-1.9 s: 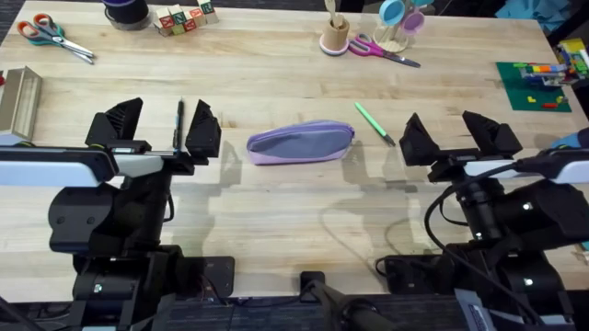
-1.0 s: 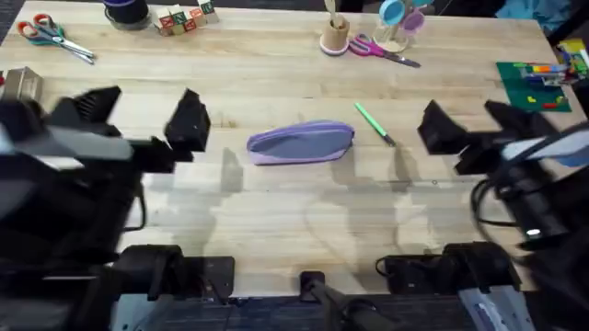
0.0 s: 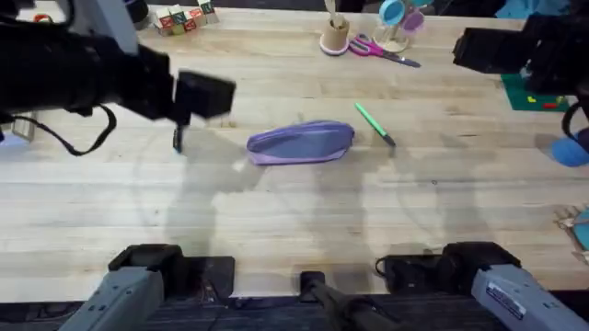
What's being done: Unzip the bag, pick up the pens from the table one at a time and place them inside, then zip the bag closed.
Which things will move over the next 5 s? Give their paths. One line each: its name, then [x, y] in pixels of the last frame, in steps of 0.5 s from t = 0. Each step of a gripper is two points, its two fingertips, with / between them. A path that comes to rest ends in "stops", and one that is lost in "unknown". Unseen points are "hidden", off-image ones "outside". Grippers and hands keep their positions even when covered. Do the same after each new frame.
robot's left gripper: [169, 61]/[224, 82] [221, 90]/[242, 143] [225, 85]/[242, 140] [235, 94]/[246, 141] [252, 107]/[257, 144] [269, 122]/[270, 146] [271, 133]/[271, 133] stops
robot's right gripper: [464, 46]/[524, 49] [464, 46]/[525, 49] [464, 46]/[525, 49] [464, 46]/[525, 49] [464, 46]/[525, 49] [464, 46]/[525, 49] [423, 96]/[471, 87] [393, 130]/[420, 98] [422, 101]/[455, 57] [423, 103]/[454, 57] [396, 132]/[401, 86]

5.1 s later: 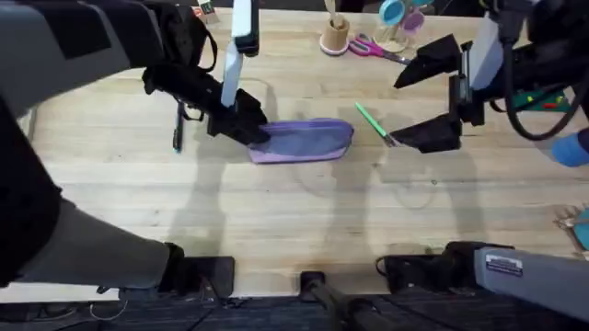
robot's right gripper: [393, 133]/[396, 87] [391, 132]/[392, 90] [383, 141]/[382, 103] [362, 153]/[356, 119] [356, 150]/[350, 116] [353, 147]/[349, 123] [350, 135]/[350, 135] [355, 118]/[355, 118] [344, 125]/[344, 125] [301, 125]/[301, 125] [271, 127]/[271, 127]

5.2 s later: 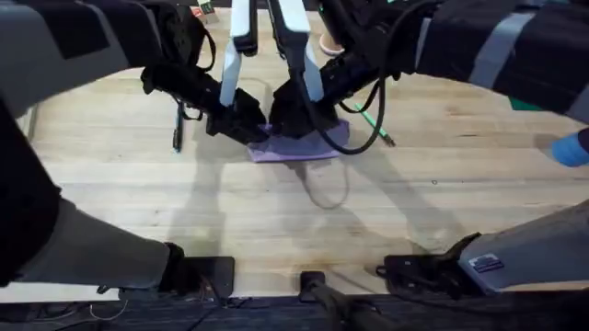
robot's left gripper: [270, 133]/[270, 133] [270, 132]/[270, 132] [270, 131]/[270, 131] [270, 117]/[272, 151] [253, 89]/[255, 124] [239, 79]/[241, 115] stops
robot's right gripper: [268, 130]/[268, 130] [279, 155]/[270, 112] [301, 128]/[298, 89] [301, 108]/[301, 108] [305, 116]/[305, 116] [306, 128]/[306, 128] [301, 136]/[300, 134] [303, 156]/[298, 119] [304, 132]/[305, 88] [370, 96]/[413, 70] [389, 88]/[436, 68]

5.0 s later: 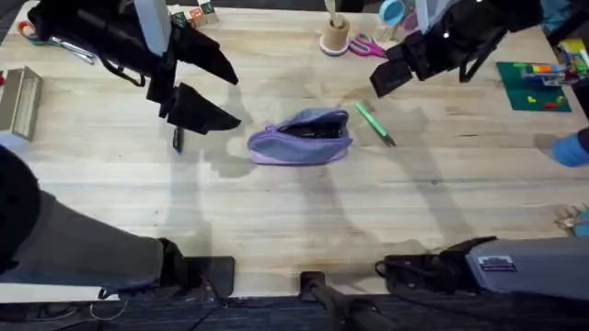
green pen: [375, 124] [375, 124] [375, 124] [372, 126] [370, 128] [368, 111] [355, 92] [336, 106] [316, 120] [301, 130] [302, 130]
robot's right gripper: [389, 88]/[436, 68] [377, 100]/[420, 81] [357, 127]/[391, 113] [359, 128]/[377, 121] [371, 124]/[371, 124] [389, 82]/[389, 82] [360, 94]/[360, 94] [336, 111]/[336, 111] [320, 124]/[320, 124] [304, 135]/[304, 135] [312, 132]/[312, 131]

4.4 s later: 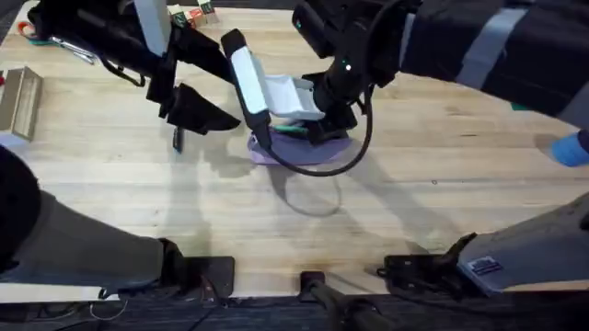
green pen: [301, 131] [302, 130] [302, 130] hidden hidden hidden [306, 143] stops
robot's left gripper: [238, 81]/[240, 117] [238, 81]/[240, 117] [238, 81]/[240, 117] [238, 81]/[240, 117] [238, 81]/[240, 117] [234, 82]/[236, 118] [186, 92]/[199, 117] [144, 109]/[179, 117] [136, 95]/[175, 102] [144, 89]/[181, 94] [157, 100]/[195, 104]
robot's right gripper: [307, 132]/[307, 132] [310, 133]/[309, 133] [321, 131]/[321, 131] [312, 137]/[312, 137] [297, 143]/[297, 142] [307, 163]/[287, 126] [302, 156]/[289, 111] [298, 150]/[292, 99] [289, 142]/[289, 90] [302, 112]/[316, 60] [312, 100]/[331, 49]

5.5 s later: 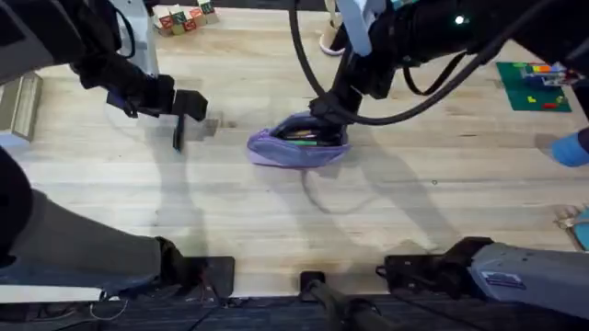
black pen: [179, 125] [179, 125] [179, 125] [180, 125] [181, 125] [188, 116] [223, 77] [279, 82] [340, 97] [330, 113] [307, 134]
robot's left gripper: [161, 113]/[199, 115] [163, 116]/[200, 118] [162, 117]/[199, 120] [165, 117]/[198, 120] [184, 117]/[186, 117] [183, 117]/[183, 117] [215, 73]/[215, 73] [304, 65]/[304, 65] [347, 93]/[347, 93] [346, 106]/[346, 106] [307, 133]/[307, 133]
robot's right gripper: [312, 100]/[331, 50] [312, 100]/[331, 50] [312, 100]/[331, 50] [312, 100]/[331, 50] [312, 100]/[331, 50] [333, 79]/[362, 23] [391, 59]/[438, 18] [418, 53]/[470, 19] stops

